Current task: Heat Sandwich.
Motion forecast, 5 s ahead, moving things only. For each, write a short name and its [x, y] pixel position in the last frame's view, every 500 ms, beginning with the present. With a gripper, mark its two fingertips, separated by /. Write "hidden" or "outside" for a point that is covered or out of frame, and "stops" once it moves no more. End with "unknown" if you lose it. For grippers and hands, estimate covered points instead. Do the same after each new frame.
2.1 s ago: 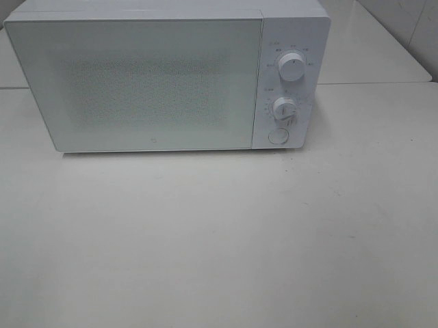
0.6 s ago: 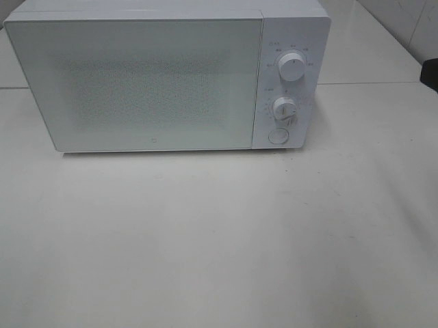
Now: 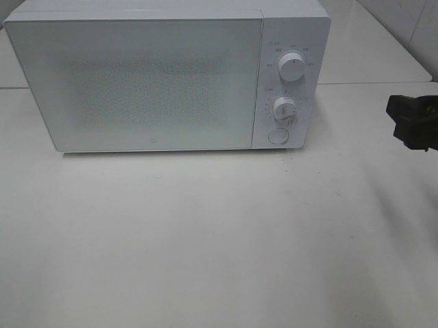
black robot gripper: [389, 107]/[393, 98] [350, 141]/[354, 136] [316, 149]/[320, 144] [295, 154]/[299, 149] [293, 153]/[297, 149] [301, 139]/[304, 142] [311, 146]/[312, 150] [312, 156]/[312, 160] [300, 152]/[301, 156] [286, 145]/[287, 149] [277, 138]/[278, 142]

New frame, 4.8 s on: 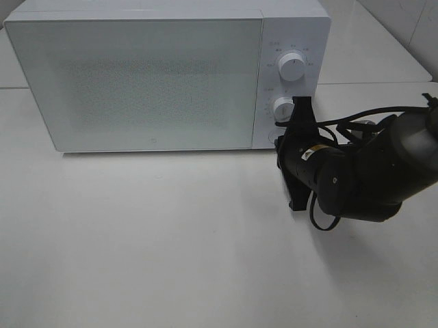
white microwave door: [140, 85] [140, 85] [140, 85] [140, 85] [126, 117] [79, 146] [64, 153] stops
black robot gripper: [278, 140]/[279, 144] [277, 135]/[277, 139] [277, 135]/[278, 139] [276, 135]/[277, 139] [274, 133]/[274, 137] [274, 133]/[274, 137] [275, 129]/[276, 133] [276, 130]/[277, 134] [273, 130]/[274, 131] [266, 130]/[269, 126] [280, 156]/[284, 150]

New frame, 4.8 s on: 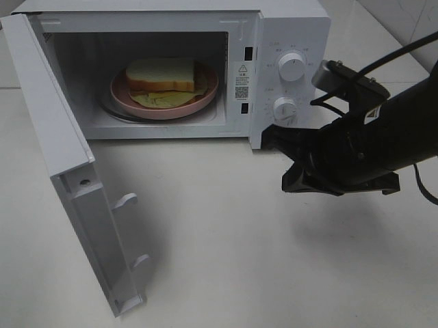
black robot gripper: [264, 137]/[268, 131] [304, 185]/[308, 177] [319, 211]/[317, 202] [330, 224]/[323, 209] [329, 227]/[332, 185] [327, 222]/[331, 172] [290, 185]/[293, 136] [255, 157]/[257, 112] [221, 145]/[223, 106] [188, 134]/[189, 99] [172, 129]/[173, 97]

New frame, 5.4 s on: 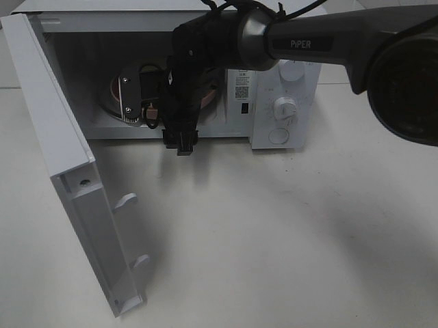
pink plate with sandwich: [164, 90] [168, 87] [168, 87] [167, 91] [165, 97] [164, 105] [176, 121] [201, 133] [232, 151] [269, 171] [312, 177]
black robot gripper: [168, 133]/[170, 101] [169, 120]/[170, 113] [170, 122]/[170, 114] [173, 127]/[173, 120] [177, 133]/[178, 125] [184, 141]/[186, 133] [203, 160]/[205, 152] [236, 169]/[238, 161] [275, 192]/[278, 184] [318, 222]/[321, 214] [353, 247]/[352, 234]

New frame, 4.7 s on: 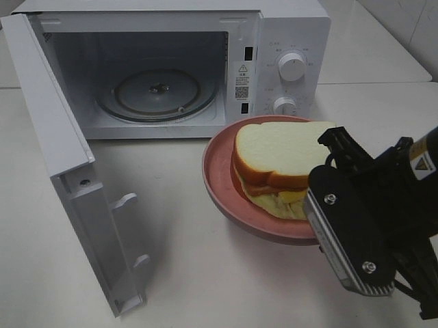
pink plate with sandwich: [286, 179] [332, 175] [397, 168] [437, 176] [437, 172] [437, 157] [437, 145] hidden [437, 183] [437, 193] [437, 206]
black robot gripper: [335, 236]/[339, 228] [369, 250]/[368, 235] [435, 235]/[436, 224] [437, 239]/[437, 227] [435, 219]/[437, 209] [422, 188]/[426, 180] [426, 171]/[430, 163] [433, 174]/[436, 166] [416, 198]/[422, 190] [403, 216]/[410, 208] [393, 231]/[400, 223]

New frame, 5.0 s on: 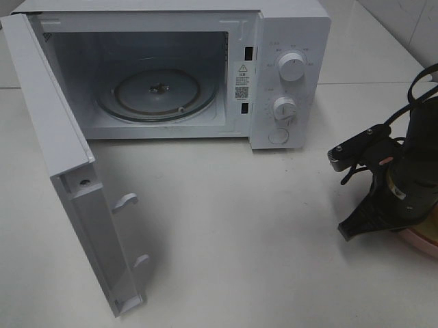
black robot gripper: [393, 231]/[400, 223] [391, 234]/[399, 226] [378, 229]/[400, 215] [371, 222]/[397, 213] [390, 217]/[416, 216] [415, 216]/[435, 213] outside outside outside outside outside

